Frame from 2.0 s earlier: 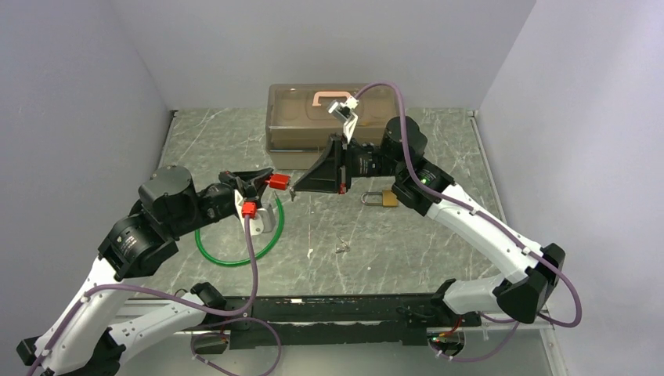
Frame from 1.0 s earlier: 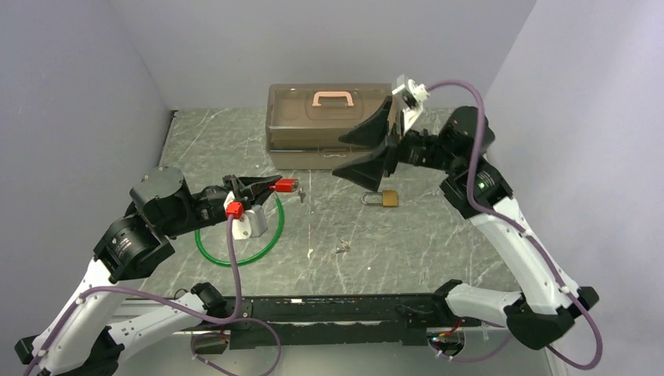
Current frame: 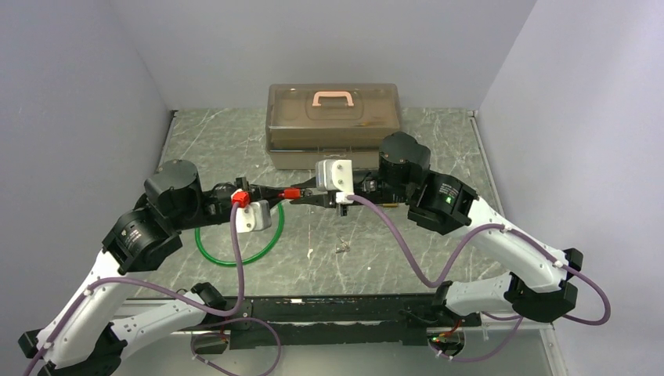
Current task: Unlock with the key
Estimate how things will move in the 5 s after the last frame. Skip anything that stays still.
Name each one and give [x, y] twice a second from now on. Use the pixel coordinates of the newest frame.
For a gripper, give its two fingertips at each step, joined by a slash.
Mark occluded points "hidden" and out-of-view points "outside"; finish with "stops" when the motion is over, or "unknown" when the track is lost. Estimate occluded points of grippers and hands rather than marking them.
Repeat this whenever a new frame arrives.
red cable lock: [290, 193] [294, 198] [291, 196] [295, 196] [308, 197] [300, 197] [286, 210] [279, 222] [291, 236] stops
robot's left gripper: [292, 192]/[292, 192] [284, 178]/[287, 202] [280, 188]/[282, 203] [282, 194]/[282, 196] [276, 188]/[276, 188] [245, 128]/[269, 175] [223, 116]/[254, 153] [214, 148]/[242, 174] [218, 181]/[243, 204] [220, 195]/[244, 217] [226, 203]/[248, 225]
robot's right gripper: [291, 194]/[291, 190] [295, 202]/[295, 195] [291, 199]/[292, 191] [287, 199]/[287, 192] [317, 199]/[319, 192] [300, 201]/[302, 194] [292, 212]/[293, 207] [282, 217]/[284, 214] [283, 232]/[298, 215] [295, 190]/[317, 181] [366, 190]/[390, 191]

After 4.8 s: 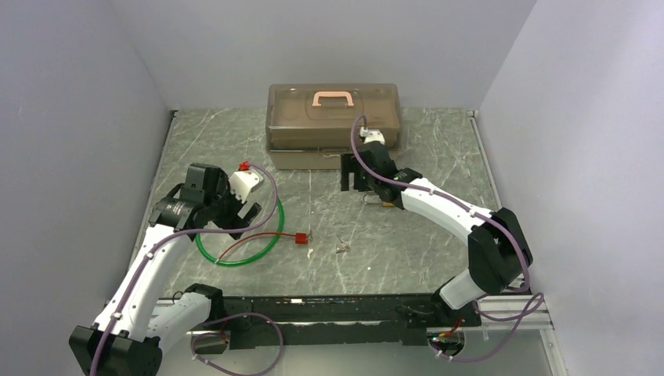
small silver keys on a ring: [342, 247] [342, 247] [342, 247] [342, 247] [339, 243] [321, 217] [309, 199] hidden hidden hidden hidden
robot's left gripper: [225, 204]/[247, 225] [229, 205]/[251, 227] [232, 206]/[253, 228] [233, 206]/[253, 228] [237, 201]/[257, 223] [260, 196]/[274, 220] [281, 198]/[286, 223] [286, 194]/[289, 220] [293, 206]/[293, 212] [290, 208]/[290, 213] [286, 210]/[286, 215]
robot's right gripper: [343, 180]/[369, 179] [379, 198]/[404, 200] [346, 232]/[365, 226] [340, 245]/[350, 241] [344, 239]/[344, 239] [319, 201]/[319, 201] [304, 195]/[305, 195] [294, 192]/[294, 192] [282, 194]/[282, 194] stops

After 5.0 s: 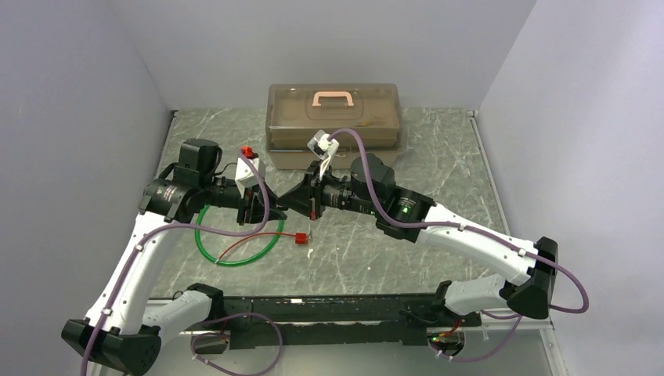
small silver keys on a ring: hidden [277, 208] hidden hidden hidden [289, 247] [291, 247] [292, 246] [292, 246] hidden hidden
robot's left gripper: [286, 210]/[286, 215] [279, 213]/[279, 221] [280, 213]/[280, 219] [278, 200]/[279, 207] [277, 199]/[279, 206] [278, 196]/[279, 204] [272, 184]/[280, 212] [252, 188]/[263, 204] [246, 192]/[259, 211] [239, 195]/[255, 214] [239, 197]/[254, 216]
robot's right gripper: [279, 198]/[280, 198] [296, 188]/[296, 188] [284, 205]/[291, 193] [270, 202]/[276, 198] [264, 188]/[267, 187] [268, 193]/[269, 193] [306, 194]/[312, 192] [298, 251]/[305, 244] [297, 243]/[308, 233] [303, 242]/[316, 229] [285, 252]/[296, 236]

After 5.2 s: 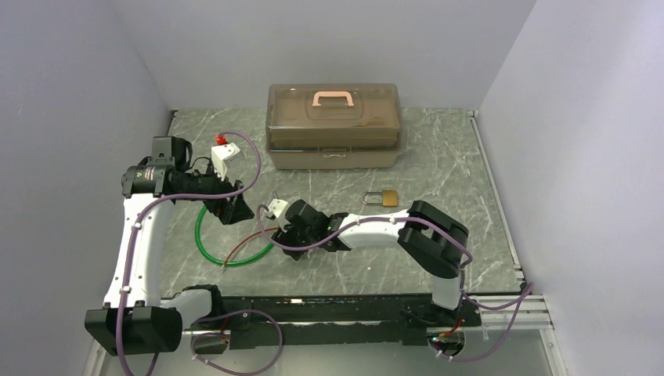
small silver keys on a ring: hidden hidden hidden [303, 244] [306, 256] [306, 256] [306, 256] [306, 256] [304, 253] [295, 234] [294, 228]
robot's left gripper: [238, 195]/[253, 215] [229, 186]/[247, 206] [231, 185]/[248, 205] [251, 186]/[262, 210] [274, 210]/[276, 240] [271, 210]/[275, 238] [267, 208]/[273, 235] [265, 209]/[271, 235] [265, 212]/[270, 238] [267, 208]/[270, 234] [281, 209]/[282, 234]
robot's right gripper: [285, 252]/[294, 237] [289, 246]/[290, 243] [291, 237]/[291, 236] [298, 226]/[298, 226] [293, 209]/[297, 204] [314, 256]/[328, 241] [311, 257]/[319, 247] [311, 253]/[314, 250] [312, 252]/[312, 251] [302, 229]/[302, 229] [300, 222]/[300, 221]

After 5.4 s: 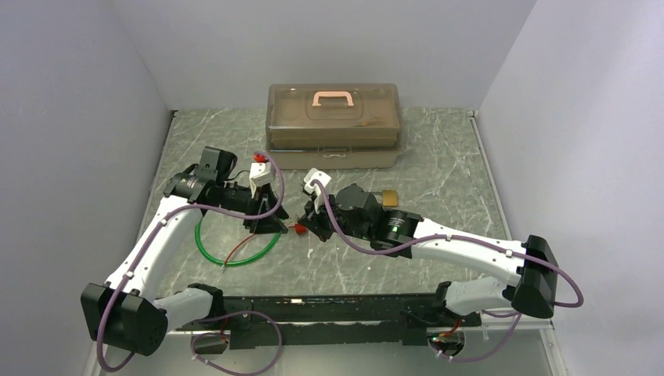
small silver keys on a ring: [294, 223] [293, 219] [292, 215] [289, 217] [287, 219] [286, 222] [286, 223] [288, 222] [289, 223] [287, 225] [301, 236]
robot's left gripper: [288, 217]/[288, 230] [287, 221]/[287, 221] [284, 216]/[284, 216] [280, 218]/[280, 218] [279, 221]/[279, 221] [280, 222]/[280, 222] [280, 223]/[280, 223] [282, 219]/[282, 219] [282, 217]/[282, 217] [282, 219]/[282, 219] [285, 200]/[282, 229]
robot's right gripper: [299, 221]/[299, 220] [300, 222]/[300, 221] [297, 228]/[305, 214] [302, 209]/[309, 191] [290, 221]/[291, 211] [286, 221]/[286, 217] [286, 220]/[286, 219] [288, 217]/[288, 217] [287, 218]/[287, 216] [285, 222]/[285, 222] [294, 228]/[294, 227]

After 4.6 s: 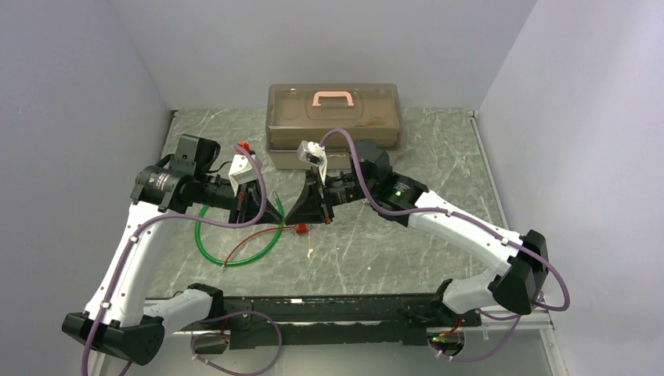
small silver keys on a ring: [286, 225] [312, 234] [361, 221] [395, 209] [400, 204] [400, 200] [396, 199] [386, 201] stops
brass padlock: hidden hidden hidden [383, 198] [383, 198] [383, 198] hidden hidden hidden [316, 242] [316, 244]
robot's left gripper: [282, 220]/[282, 220] [285, 194]/[283, 224] [327, 192]/[329, 215] [371, 207]/[365, 231] [374, 204]/[372, 220] [373, 206]/[373, 212] [353, 226]/[353, 229] [307, 248]/[305, 272] [321, 225]/[327, 250] [325, 231]/[327, 255] [325, 231]/[327, 256]
robot's right gripper: [285, 222]/[285, 222] [300, 224]/[300, 224] [357, 202]/[358, 202] [396, 191]/[396, 191] [403, 186]/[403, 185] [400, 183]/[400, 183] [395, 183]/[396, 183] [385, 183]/[385, 183] stops

